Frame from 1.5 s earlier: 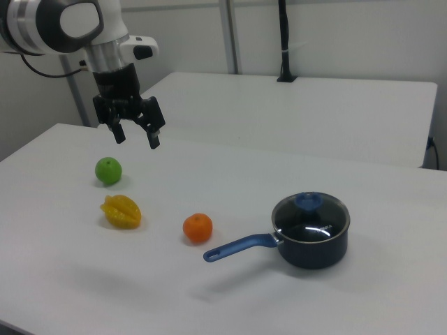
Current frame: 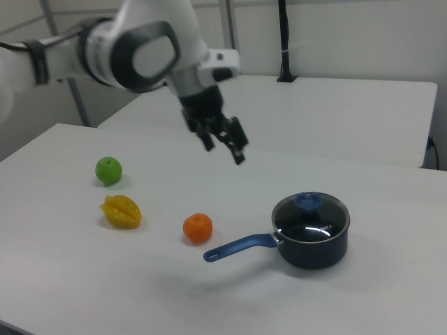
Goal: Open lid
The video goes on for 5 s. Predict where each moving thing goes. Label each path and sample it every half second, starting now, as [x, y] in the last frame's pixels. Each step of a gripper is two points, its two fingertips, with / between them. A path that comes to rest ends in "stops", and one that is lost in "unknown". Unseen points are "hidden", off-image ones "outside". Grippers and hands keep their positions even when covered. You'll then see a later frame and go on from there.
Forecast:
glass lid with blue knob: [310, 217] [310, 217] [310, 217] [310, 217] [310, 216] [306, 211] [302, 205] [285, 201] [234, 199] [182, 198] [174, 201]
gripper: [239, 161]/[212, 150] [288, 188]/[267, 170] [315, 213]/[295, 193] [316, 212]/[297, 191] [316, 210]/[297, 190] [315, 208]/[302, 194] [316, 206]/[302, 192] [290, 188]/[275, 175] [223, 176]/[209, 166] [182, 185]/[168, 177] [181, 192]/[166, 185]

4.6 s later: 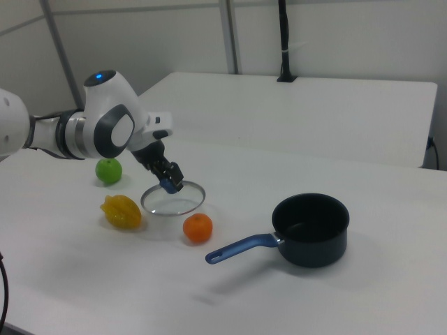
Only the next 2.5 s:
glass lid with blue knob: [173, 198] [175, 202] [176, 205] [177, 206] stops
gripper: [179, 188]/[165, 181] [181, 193]/[166, 186] [181, 198]/[167, 192] [183, 192]/[162, 183] [162, 168]/[137, 163] [134, 151]/[105, 148]

